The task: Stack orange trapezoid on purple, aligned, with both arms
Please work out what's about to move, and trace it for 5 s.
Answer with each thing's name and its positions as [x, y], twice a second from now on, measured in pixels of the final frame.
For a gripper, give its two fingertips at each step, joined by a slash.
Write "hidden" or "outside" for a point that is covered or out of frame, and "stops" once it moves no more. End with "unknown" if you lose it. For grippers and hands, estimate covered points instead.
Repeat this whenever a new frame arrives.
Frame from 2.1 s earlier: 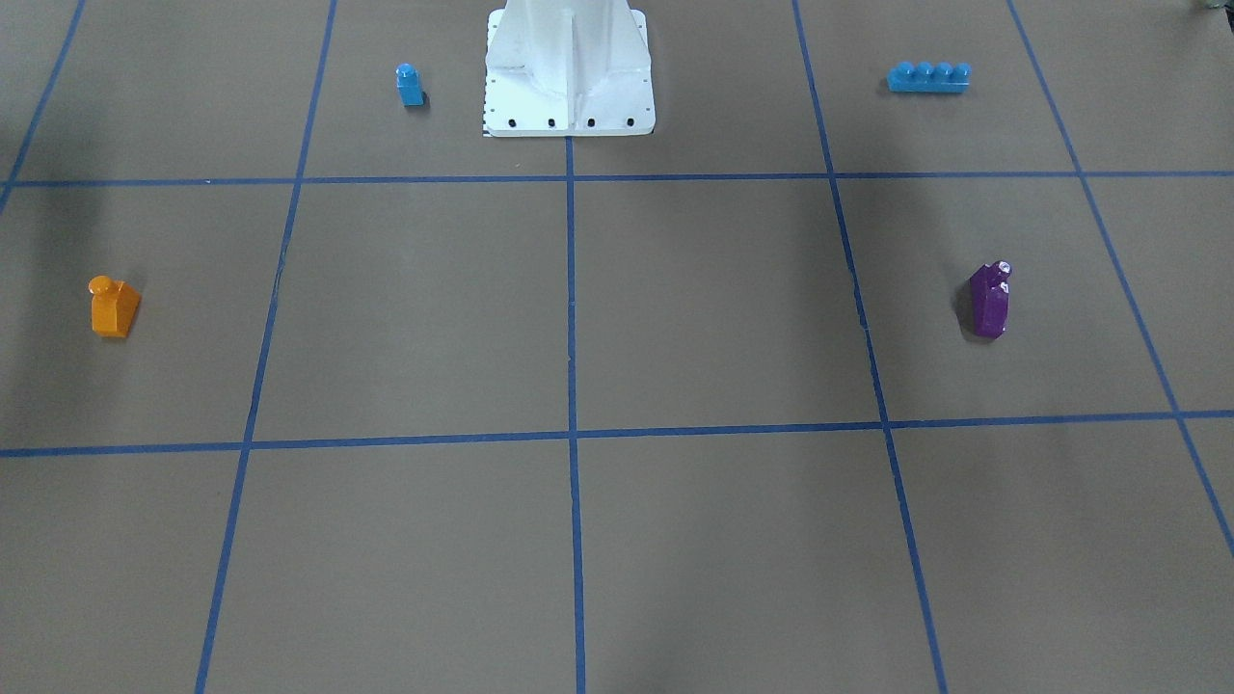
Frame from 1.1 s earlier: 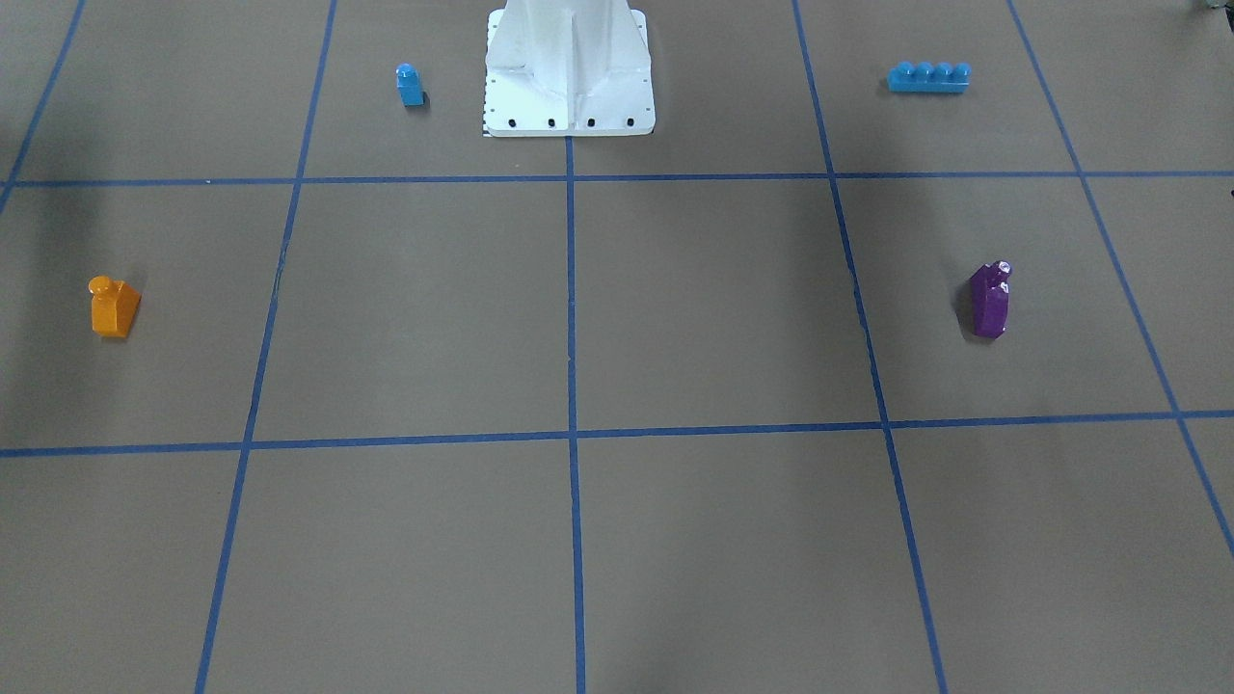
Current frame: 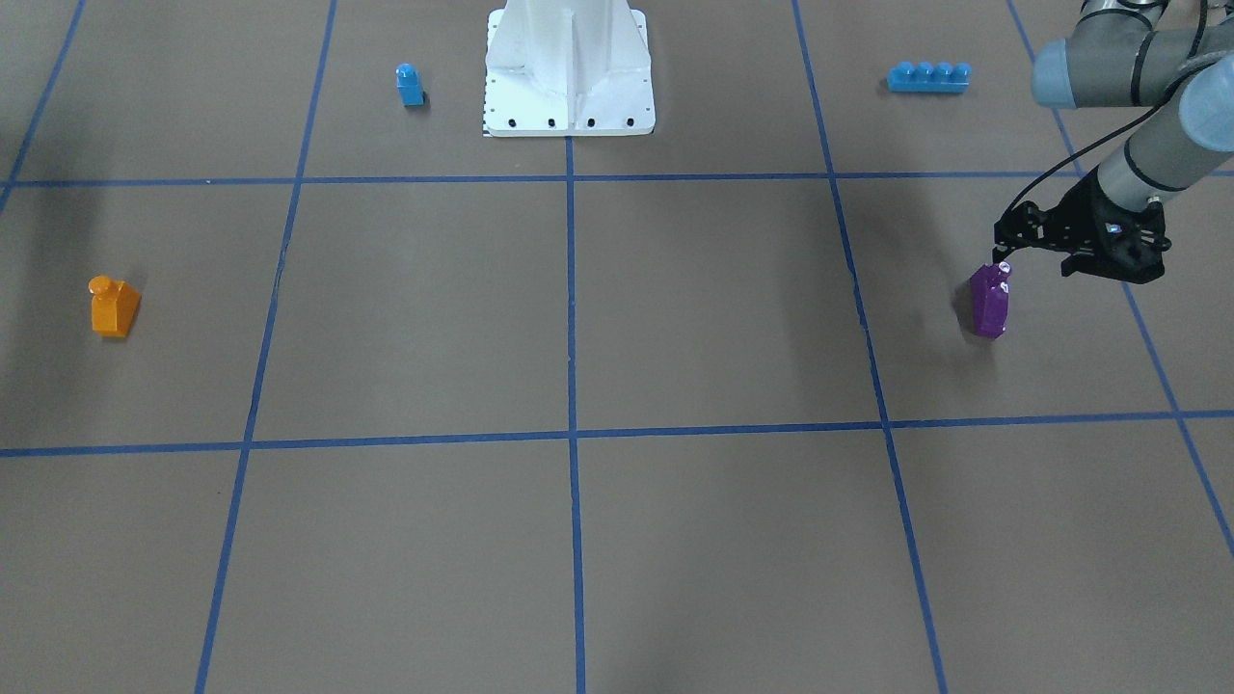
purple trapezoid block: [989, 301] [989, 301] [990, 302] [938, 300] [820, 293] [712, 290] [647, 305] [582, 321] [575, 323] stops
robot's left gripper: [1062, 269]/[998, 256] [1025, 287]/[963, 276] [1016, 289]/[962, 280] [990, 285]/[967, 281] [892, 288]/[868, 285] [713, 265]/[688, 262] [612, 282]/[587, 280] [591, 302]/[567, 300] [586, 300]/[562, 299] stops

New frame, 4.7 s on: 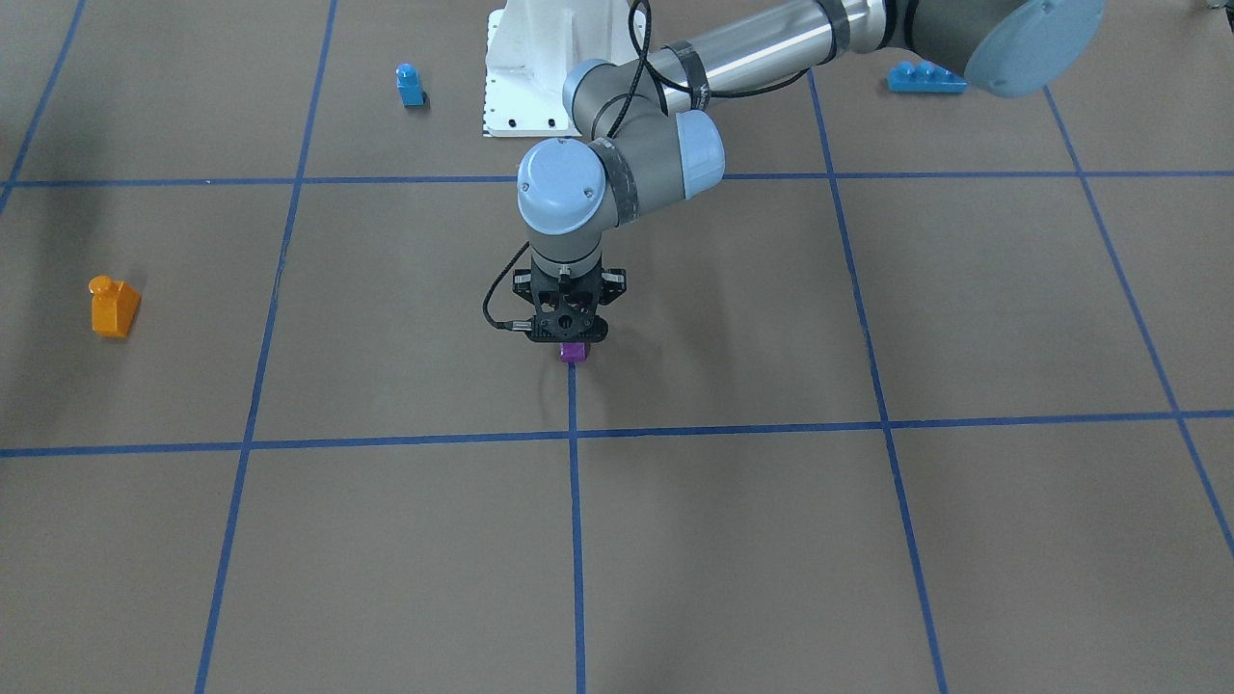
orange trapezoid block: [114, 308] [114, 308] [114, 308] [114, 308] [114, 308] [116, 308] [132, 304] [147, 300] [285, 287] [496, 267] [573, 269]
robot's left gripper: [586, 305]/[562, 305] [592, 305]/[545, 304] [592, 292]/[523, 290] [598, 281]/[527, 282] [603, 281]/[533, 283] [605, 281]/[536, 284] [605, 281]/[535, 284] [644, 282]/[573, 280] [786, 249]/[718, 241] [827, 241]/[760, 235] [827, 242]/[761, 237]
robot's right gripper: outside outside outside [80, 278]/[6, 282] [123, 290]/[54, 294] [140, 295]/[74, 299] [139, 304]/[99, 306] [152, 290]/[126, 292] [291, 282]/[264, 285] [542, 262]/[517, 263] [603, 263]/[578, 263]

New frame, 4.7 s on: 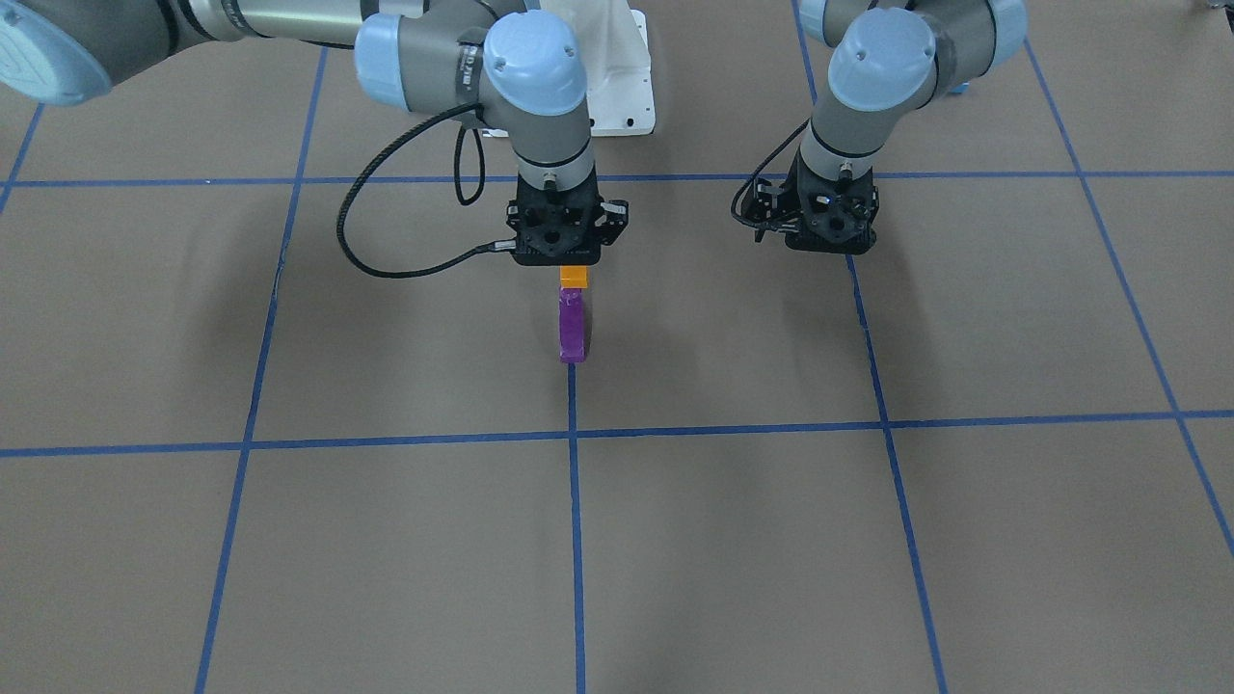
orange trapezoid block: [573, 260] [574, 274] [574, 287] stops
robot's left gripper: [827, 241]/[761, 235] [827, 243]/[761, 237] [825, 242]/[758, 237] [822, 242]/[756, 236] [822, 242]/[756, 236] [821, 242]/[755, 236] [820, 241]/[754, 236] [820, 242]/[754, 236] [829, 241]/[762, 235] [926, 229]/[854, 220] [1094, 228]/[1018, 220]
robot's right gripper: [588, 258]/[563, 258] [599, 274]/[573, 274] [587, 289]/[562, 289] [584, 290]/[559, 291] [582, 289]/[557, 290] [579, 290]/[555, 292] [579, 290]/[554, 292] [590, 288]/[550, 290] [575, 282]/[504, 284] [351, 288]/[273, 288] [47, 299]/outside

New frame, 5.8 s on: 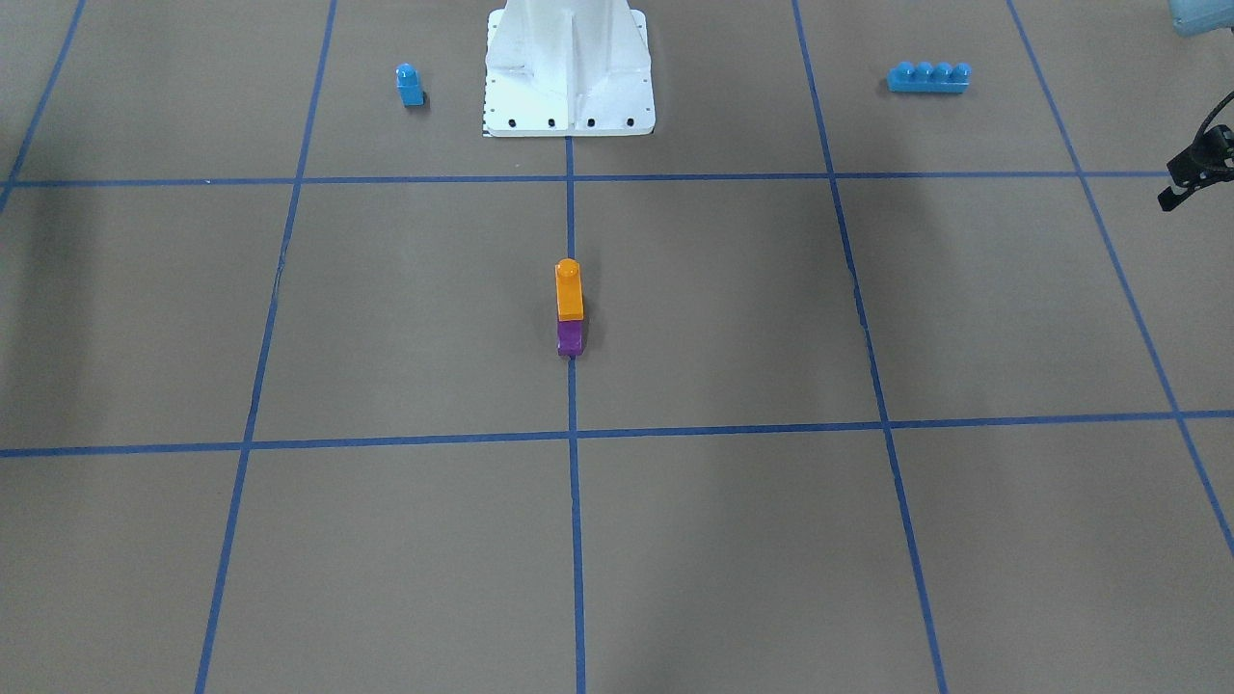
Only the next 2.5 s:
robot's left gripper: outside/[1164, 206] outside/[1178, 209] outside/[1182, 214] outside/[1184, 215] outside/[1197, 217] outside/[1209, 214]

